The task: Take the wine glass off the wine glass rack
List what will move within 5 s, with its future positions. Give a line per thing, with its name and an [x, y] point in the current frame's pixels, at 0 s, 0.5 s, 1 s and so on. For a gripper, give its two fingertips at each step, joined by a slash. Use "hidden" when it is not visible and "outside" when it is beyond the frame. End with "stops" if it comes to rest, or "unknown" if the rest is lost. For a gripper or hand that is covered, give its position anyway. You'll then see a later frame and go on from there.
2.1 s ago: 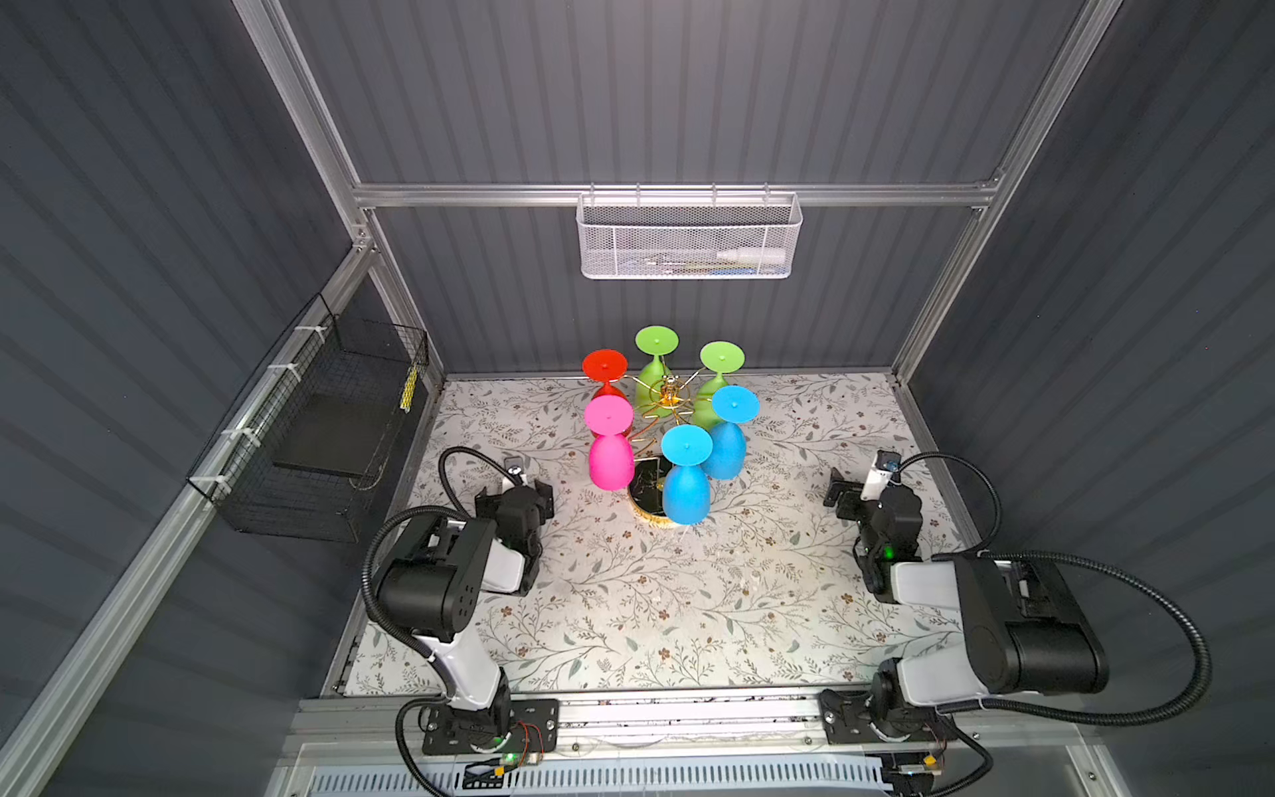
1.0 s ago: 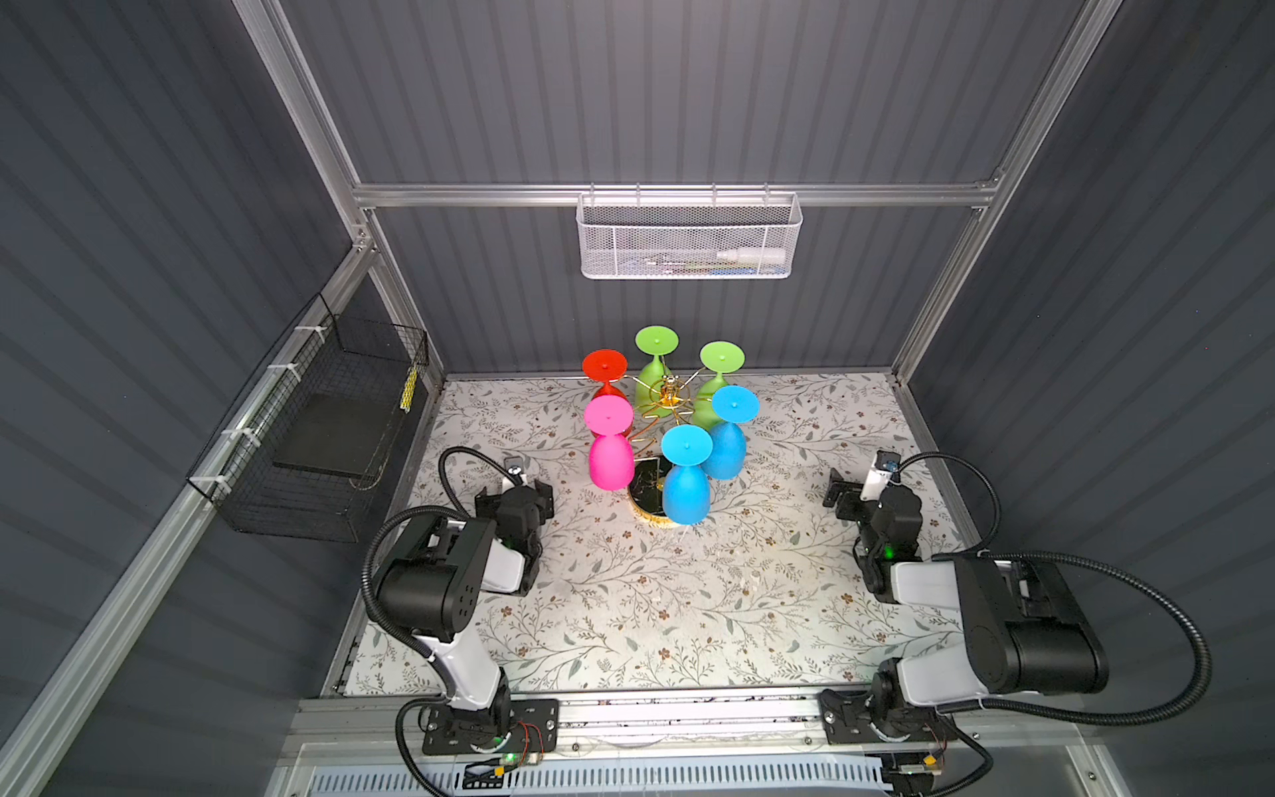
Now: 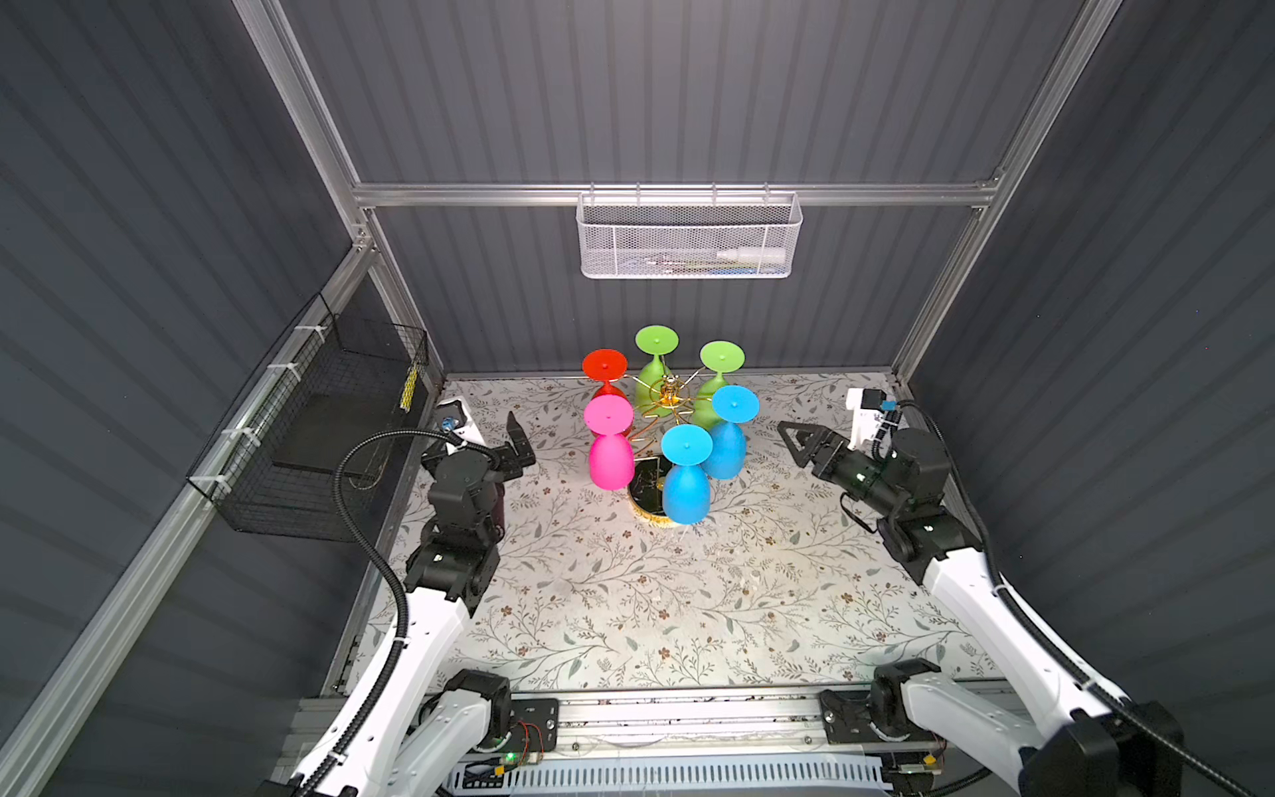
blue wine glass: [685, 478] [685, 478] [685, 478] [680, 476] [681, 470] [689, 460] [687, 453] [680, 449] [676, 444] [672, 453] [668, 463]
robot's right gripper: [779, 426]/[797, 431] [728, 452]/[742, 457] [705, 446]/[714, 451] [698, 440]/[703, 444] [702, 436]/[702, 437] [707, 427]/[707, 427] [707, 420]/[707, 421] [698, 413]/[698, 413] [690, 407]/[690, 407] [676, 408]/[676, 409] [679, 424]/[679, 425]

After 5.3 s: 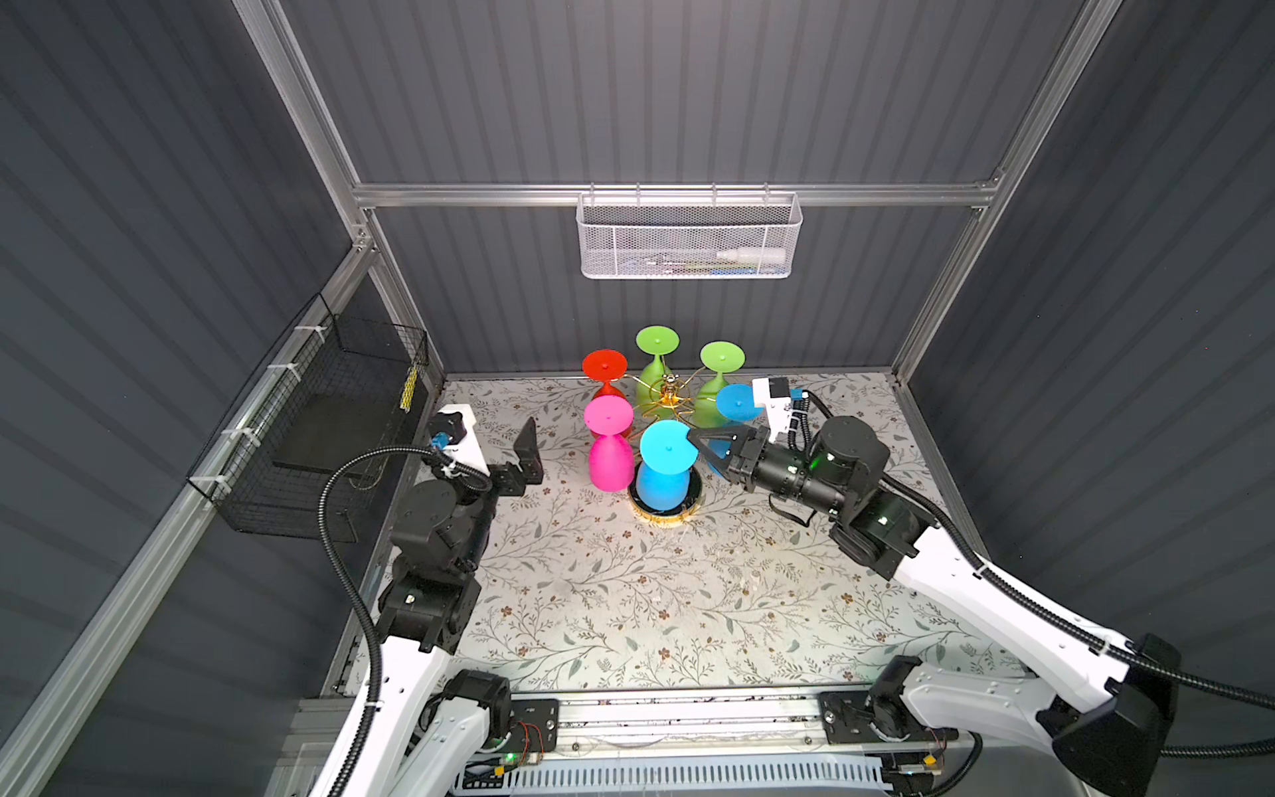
blue wine glass: [665, 468] [667, 473] [659, 472] [647, 470] [645, 470] [637, 444] [639, 427] [638, 442] [637, 452] stops
robot's left gripper: [471, 422]/[534, 422] [568, 437]/[609, 487] [623, 456]/[645, 519] [638, 443]/[662, 501] [637, 451]/[658, 496] [625, 438]/[649, 477] [623, 433]/[651, 461] [623, 451]/[649, 474] stops
robot's right gripper: [688, 432]/[689, 433] [696, 440]/[696, 440] [686, 440]/[686, 440] [674, 439]/[674, 439] [674, 438]/[674, 439] [695, 429]/[696, 435] [752, 402]/[772, 398] [689, 390]/[716, 371] [670, 396]/[694, 373] [655, 399]/[670, 384] [664, 394]/[668, 390]

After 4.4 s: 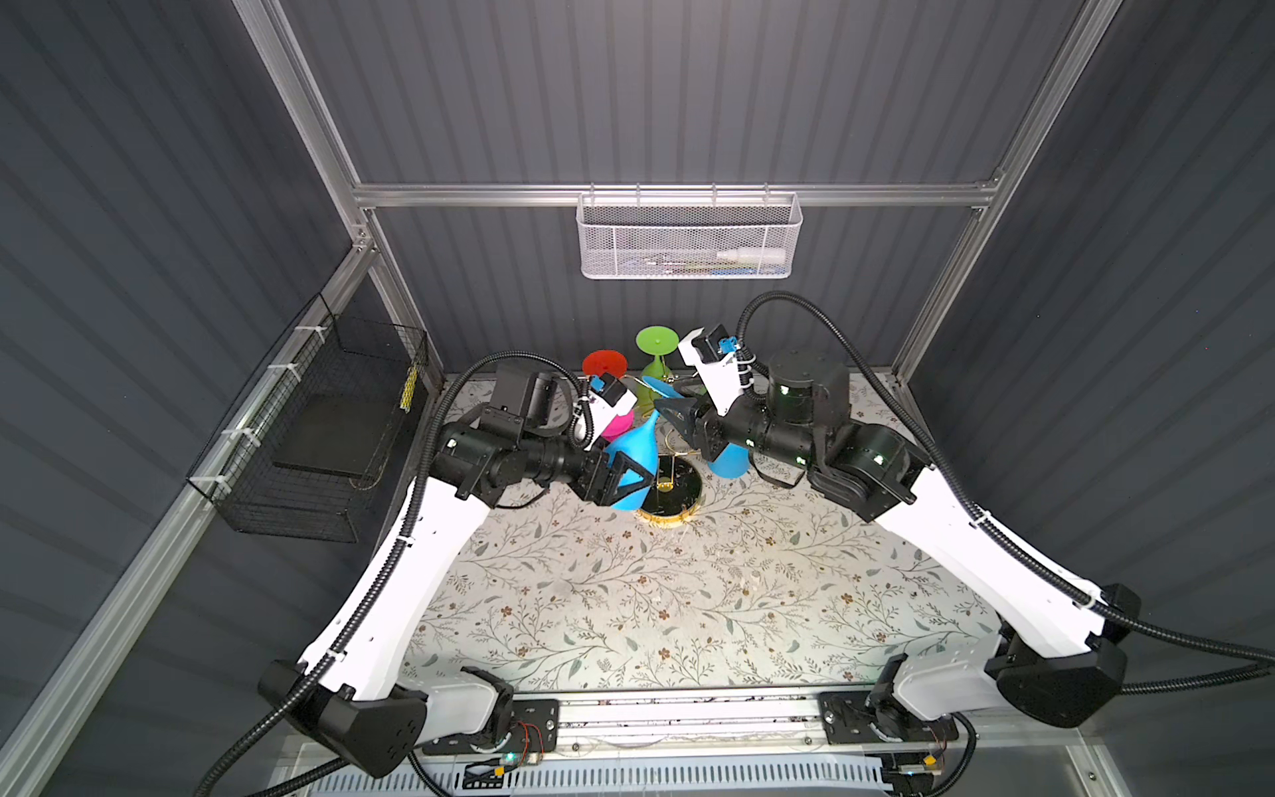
blue wine glass: [637, 452] [636, 452] [633, 448] [639, 442] [671, 433] [666, 436] [659, 434] [600, 417] [541, 399] [516, 397] [532, 418]
robot's left gripper: [624, 459]/[650, 480] [624, 460]/[649, 481] [614, 453]/[644, 482] [584, 429]/[625, 485] [572, 403]/[610, 438] [612, 417]/[632, 442] [624, 420]/[626, 422] [561, 378]/[563, 379] [504, 360]/[506, 360] [494, 395]/[495, 396] [511, 413]/[512, 413]
robot's right gripper: [654, 400]/[671, 382] [662, 395]/[668, 388] [672, 393]/[674, 391] [702, 392]/[703, 392] [735, 395]/[736, 394] [730, 394]/[731, 393] [725, 397]/[725, 396] [728, 402]/[760, 382] [782, 396]/[820, 389] [793, 416]/[830, 415] [787, 423]/[821, 424]

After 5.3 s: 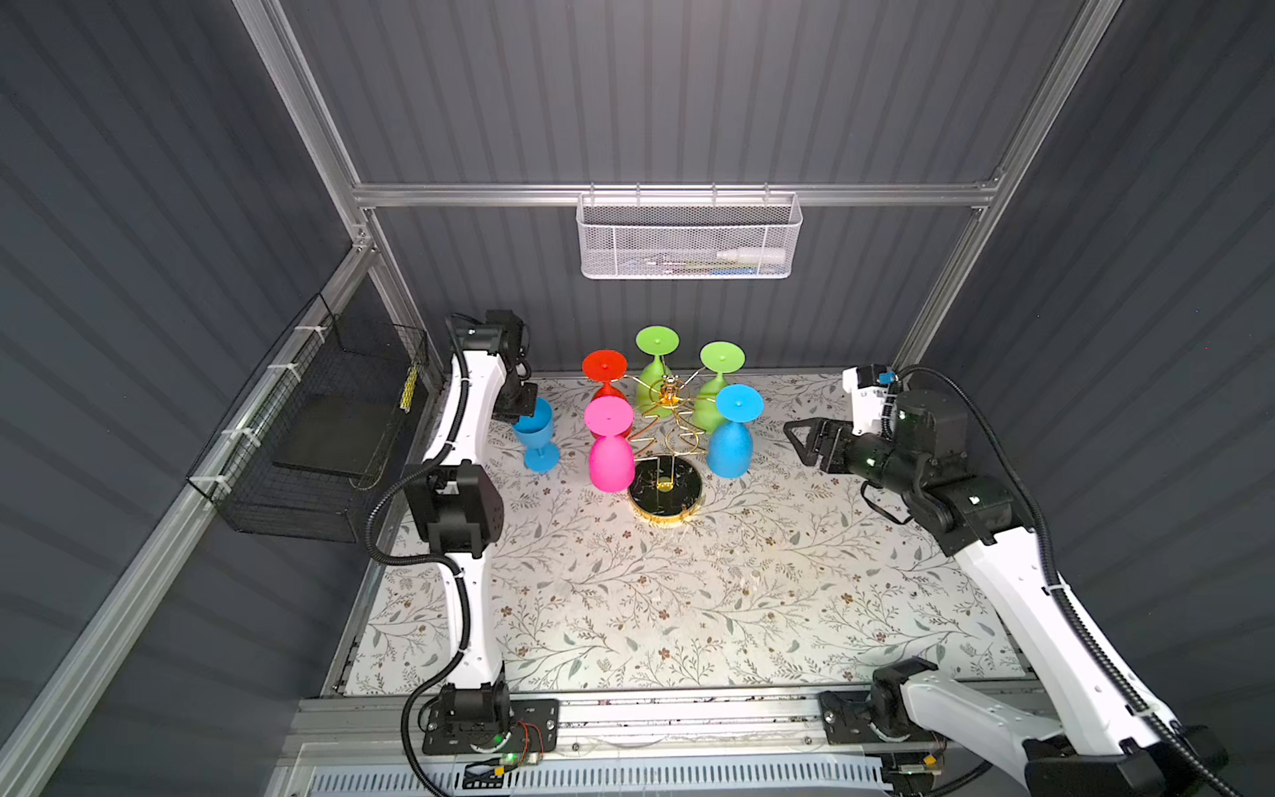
robot's left gripper: [511, 422]/[513, 422] [503, 423]/[514, 423] [500, 416]/[520, 416] [491, 373]/[515, 372] [479, 352]/[528, 359] [479, 346]/[532, 360] [478, 350]/[531, 364] stops
robot's right gripper: [784, 425]/[816, 427] [784, 425]/[815, 427] [785, 423]/[814, 426] [776, 413]/[799, 416] [764, 398]/[777, 405] [759, 393]/[766, 399] [752, 395]/[758, 401] [748, 398]/[751, 401] stops

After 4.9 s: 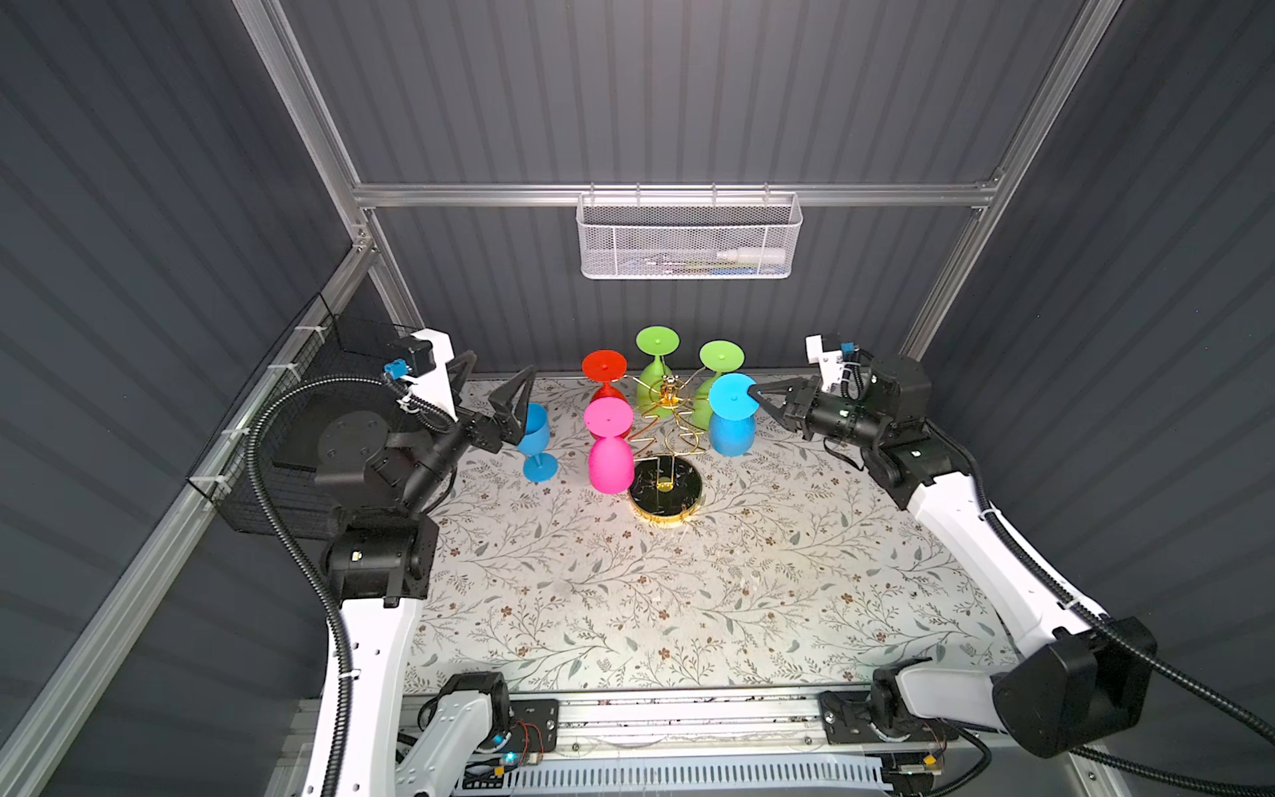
blue wine glass: [733, 416] [725, 412] [719, 411] [715, 412] [715, 424] [729, 428] [752, 414] [742, 392] [721, 379] [710, 384] [703, 387]
robot's left gripper: [475, 354]/[531, 370] [469, 355]/[528, 372] [465, 357]/[526, 375] [462, 358]/[524, 375] [465, 361]/[525, 373] [486, 358]/[536, 369] [518, 376]/[563, 413] [594, 391]/[626, 448] [656, 389]/[683, 447] [665, 369]/[696, 427] [672, 368]/[702, 423]
robot's right gripper: [748, 391]/[748, 391] [737, 387]/[737, 388] [725, 385]/[725, 385] [718, 386]/[718, 387] [720, 397]/[720, 397] [735, 405]/[736, 405] [768, 408]/[769, 408] [764, 375]/[764, 375] [749, 363]/[749, 363] [743, 369]/[743, 369] [733, 376]/[732, 376]

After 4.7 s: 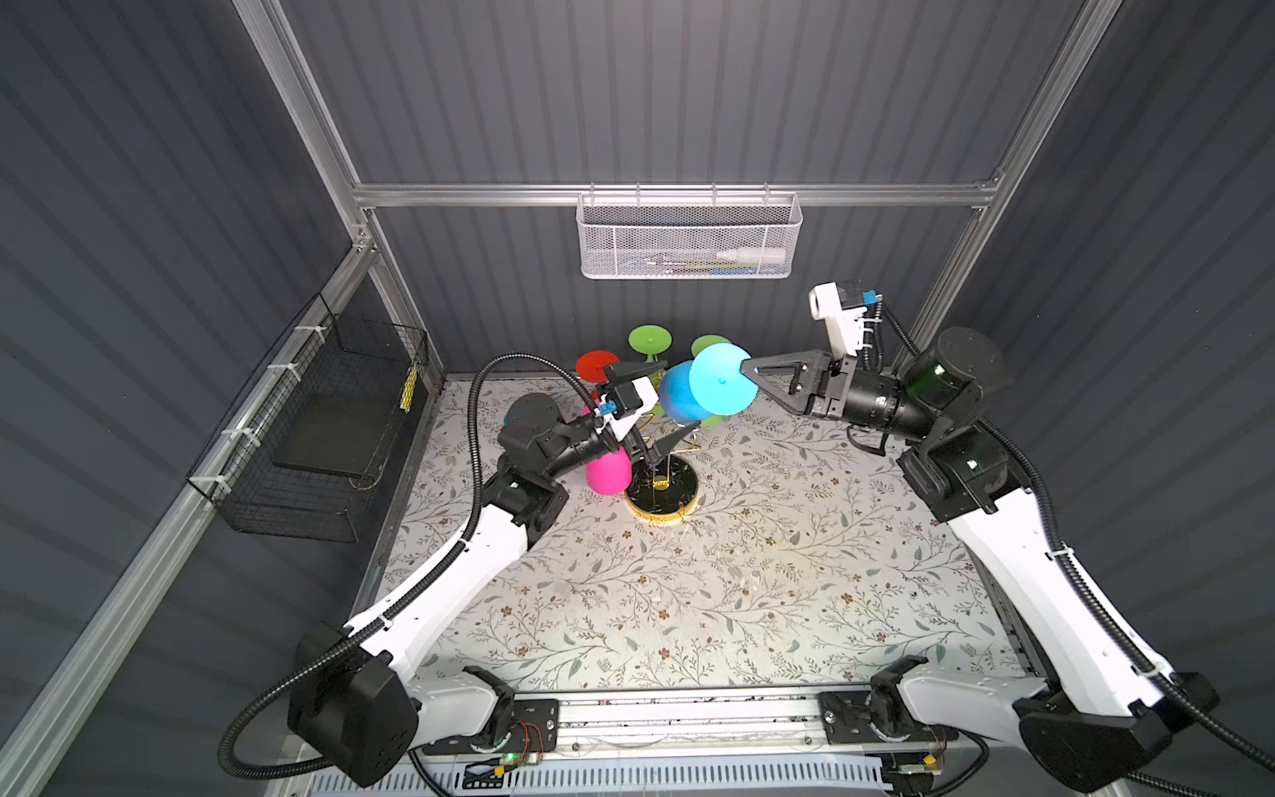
blue wine glass: [705, 387] [701, 388] [691, 381] [669, 365] [660, 373] [655, 384] [651, 393] [649, 396] [648, 398] [656, 397] [679, 397]
robot's left gripper: [668, 365]/[699, 422] [673, 370]/[701, 421] [669, 378]/[694, 424] [642, 373]/[674, 412] [626, 399]/[660, 429] [622, 414]/[656, 442] [621, 416]/[655, 444] [618, 415]/[652, 445] [614, 415]/[648, 447] [606, 414]/[646, 455] [584, 399]/[635, 449]
robot's right gripper: [738, 372]/[738, 372] [732, 375]/[732, 375] [731, 378]/[728, 380] [786, 373]/[803, 365] [733, 373]/[761, 353] [697, 357]/[723, 331] [667, 352]/[690, 328] [669, 347]/[684, 329] [685, 340]/[687, 337] [692, 339]/[693, 338] [737, 341]/[738, 340]

